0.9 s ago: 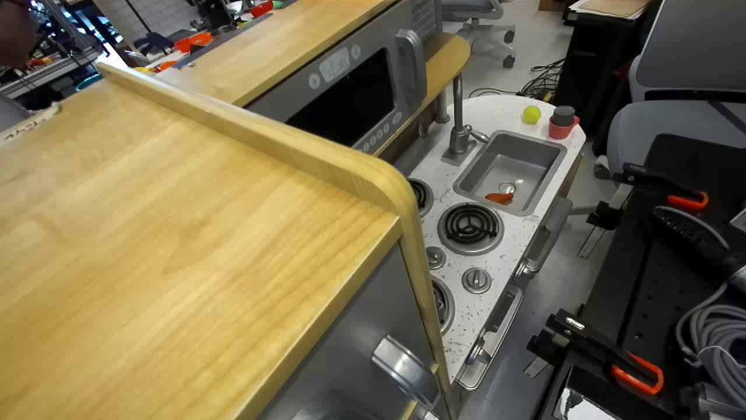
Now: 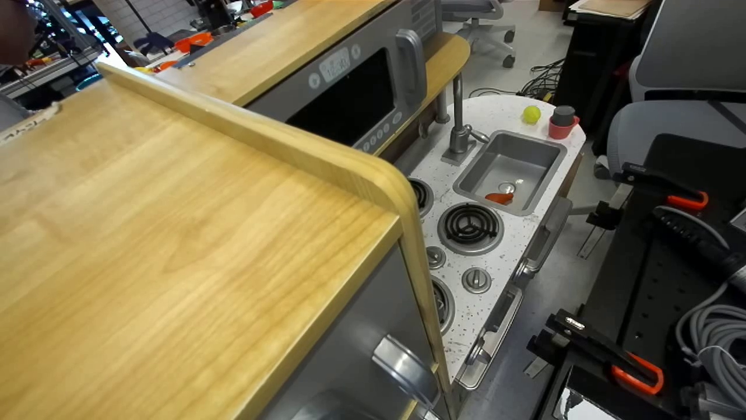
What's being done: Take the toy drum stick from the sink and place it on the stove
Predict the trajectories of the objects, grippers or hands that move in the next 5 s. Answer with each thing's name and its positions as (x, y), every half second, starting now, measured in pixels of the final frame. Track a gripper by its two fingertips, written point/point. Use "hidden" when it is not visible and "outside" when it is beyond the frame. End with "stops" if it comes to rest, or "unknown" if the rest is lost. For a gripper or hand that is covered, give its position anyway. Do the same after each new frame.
gripper: outside outside (583, 18)/(561, 44) (560, 110)/(549, 137) (550, 138)/(547, 165) (539, 153)/(541, 180) (523, 163)/(527, 190) (508, 178)/(513, 204) (504, 183)/(509, 209) (504, 191)/(507, 203) (510, 184)/(511, 190)

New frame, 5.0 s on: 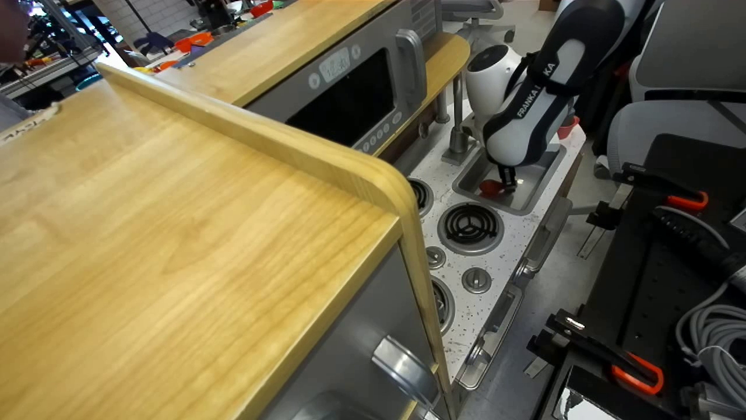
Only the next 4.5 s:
brown toy chicken drumstick: (495, 188) (502, 165) (511, 150) (504, 172) (486, 181) (476, 196) (475, 209) (472, 219) stops
gripper: (510, 184)/(511, 190) (515, 158)/(515, 164) (528, 149)/(529, 154) (519, 170)/(520, 176) (501, 177)/(503, 183) (490, 190)/(494, 195) (488, 200)/(493, 205) (488, 200)/(496, 208) (482, 194)/(503, 216) (520, 168)/(534, 197)

